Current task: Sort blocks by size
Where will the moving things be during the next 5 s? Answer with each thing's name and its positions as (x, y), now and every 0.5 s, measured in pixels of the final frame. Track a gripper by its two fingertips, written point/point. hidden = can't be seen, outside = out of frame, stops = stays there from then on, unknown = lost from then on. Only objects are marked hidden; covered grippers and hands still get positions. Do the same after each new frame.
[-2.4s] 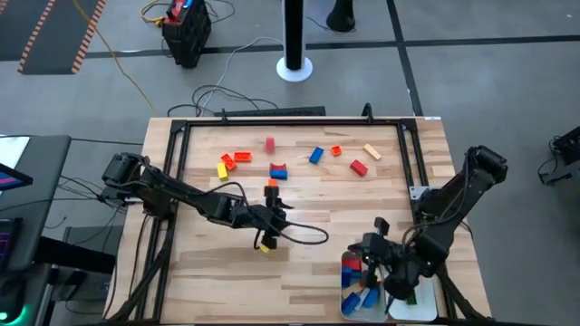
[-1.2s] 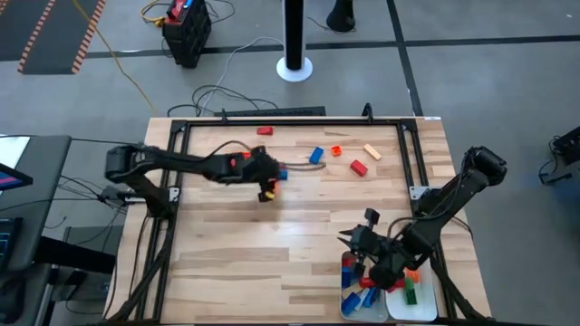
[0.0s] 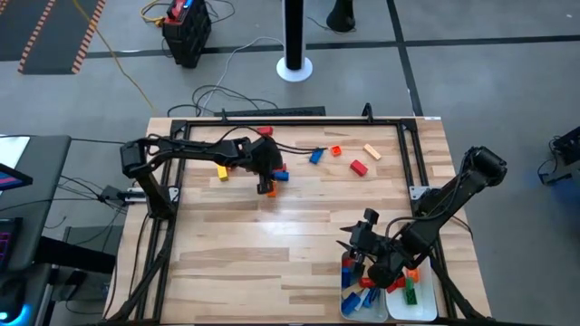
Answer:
long blue block: (280, 176) (280, 177) (286, 181) (301, 205) (313, 225) (316, 230) (322, 233) (337, 244) (358, 256) (353, 262) (352, 264)
robot's left gripper: (276, 168)/(277, 178) (280, 173)/(280, 182) (285, 182)/(286, 186) (311, 213)/(310, 218) (313, 223)/(312, 229) (317, 228)/(315, 234) (317, 226)/(315, 234) (308, 215)/(306, 229) (295, 204)/(294, 218) (278, 186)/(278, 199) (285, 162)/(287, 174)
robot's right gripper: (336, 241)/(340, 229) (336, 242)/(340, 230) (336, 242)/(340, 230) (322, 236)/(327, 222) (317, 236)/(322, 218) (317, 235)/(321, 218) (318, 234)/(319, 227) (338, 249)/(339, 240) (361, 261)/(363, 252) (360, 258)/(364, 245) (351, 244)/(355, 232)

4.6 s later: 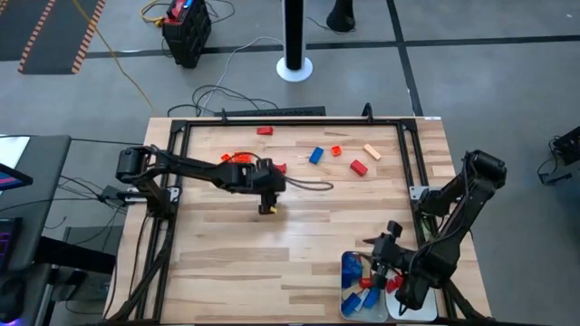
red arch block: (278, 168) (278, 168) (278, 168) (278, 168) (285, 167) (306, 207) (307, 225) (308, 228) (309, 226) (328, 236) (353, 258)
robot's left gripper: (278, 181)/(279, 194) (285, 159)/(287, 171) (290, 163)/(290, 175) (286, 164)/(286, 170) (293, 164)/(294, 170) (316, 205)/(314, 213) (316, 226)/(313, 235) (316, 226)/(313, 235) (317, 225)/(314, 234) (314, 208)/(312, 227) (297, 205)/(296, 223)
robot's right gripper: (359, 254)/(363, 241) (349, 245)/(353, 232) (345, 245)/(350, 232) (346, 247)/(351, 235) (346, 246)/(350, 233) (328, 233)/(334, 221) (311, 235)/(316, 219) (305, 238)/(308, 221) (301, 232)/(304, 216) (312, 233)/(313, 223) (350, 267)/(351, 257)

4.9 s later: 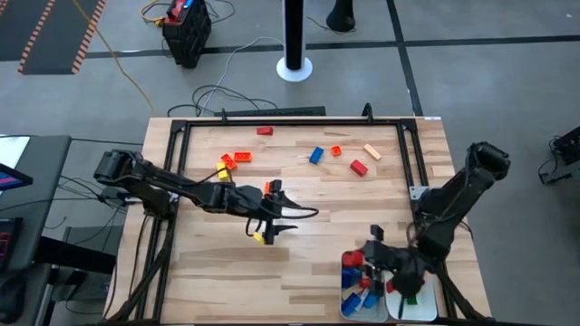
orange brick: (269, 192) hidden hidden hidden hidden (289, 207) (296, 221) (303, 235) (303, 234) (310, 228) (343, 251)
robot's left gripper: (300, 207)/(298, 226) (289, 203)/(288, 221) (278, 196)/(280, 211) (264, 182)/(272, 193) (267, 185)/(269, 192) (294, 203)/(294, 211) (302, 225)/(300, 233) (308, 232)/(306, 241) (308, 231)/(307, 241) (306, 210)/(307, 232) (296, 210)/(295, 230)
robot's right gripper: (346, 264)/(347, 254) (352, 270)/(356, 253) (353, 257)/(359, 240) (343, 236)/(351, 219) (342, 234)/(350, 217) (327, 239)/(335, 222) (304, 238)/(310, 220) (297, 240)/(302, 221) (300, 238)/(302, 228) (305, 231)/(307, 221) (336, 250)/(338, 239)

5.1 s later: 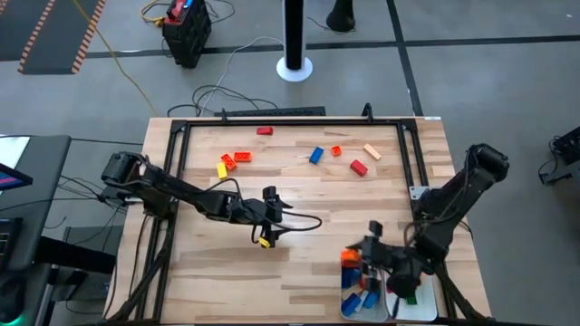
orange brick: (351, 257) (362, 277) (358, 280) stops
blue brick: (316, 155) (316, 155) (316, 155) (316, 155) (316, 155) hidden hidden hidden (292, 151) (293, 150) hidden
robot's left gripper: (293, 209)/(293, 229) (289, 206)/(289, 226) (282, 192)/(286, 211) (294, 187)/(299, 206) (306, 169)/(312, 185) (327, 157)/(330, 173) (320, 139)/(327, 154) (306, 143)/(313, 157) (277, 148)/(280, 160) (291, 144)/(290, 156) (291, 145)/(289, 157)
robot's right gripper: (343, 258)/(344, 246) (358, 280)/(359, 269) (363, 280)/(365, 265) (361, 212)/(369, 203) (354, 208)/(362, 199) (359, 221)/(365, 210) (355, 233)/(360, 221) (353, 227)/(359, 215) (351, 239)/(356, 227) (345, 250)/(350, 238) (346, 255)/(349, 244)

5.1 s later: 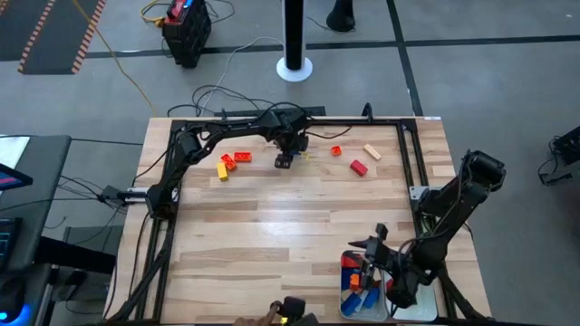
blue brick: hidden (294, 151) (294, 152) (302, 155) (303, 154) (303, 154) hidden hidden (274, 153) (264, 162) (253, 170)
robot's left gripper: (292, 145)/(290, 158) (294, 141)/(293, 155) (290, 149)/(289, 160) (297, 150)/(297, 158) (299, 152)/(299, 153) (302, 144)/(302, 146) (310, 144)/(310, 153) (302, 151)/(302, 159) (276, 151)/(277, 159) (269, 153)/(270, 161) (267, 159)/(268, 168)

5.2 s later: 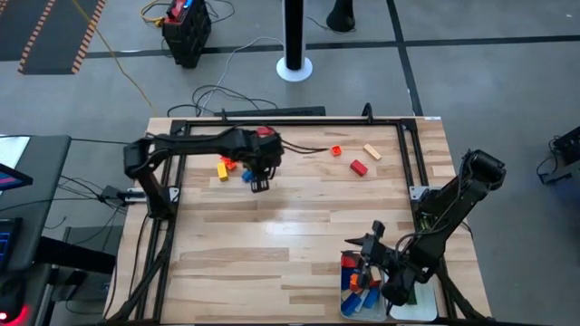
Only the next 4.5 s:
blue brick: (249, 174) hidden hidden hidden (276, 177) (306, 199) (319, 214) (330, 227) (345, 239) (359, 251)
robot's left gripper: (263, 165)/(264, 174) (245, 169)/(249, 177) (246, 164)/(251, 173) (249, 171)/(251, 176) (277, 177)/(278, 182) (314, 198)/(313, 205) (325, 216)/(324, 223) (327, 219)/(325, 226) (320, 204)/(318, 221) (286, 198)/(285, 215)
robot's right gripper: (341, 251)/(345, 241) (339, 252)/(342, 241) (339, 256)/(342, 245) (339, 254)/(342, 243) (331, 243)/(335, 232) (318, 231)/(323, 217) (313, 225)/(318, 211) (314, 224)/(317, 215) (320, 224)/(322, 217) (347, 257)/(348, 249)

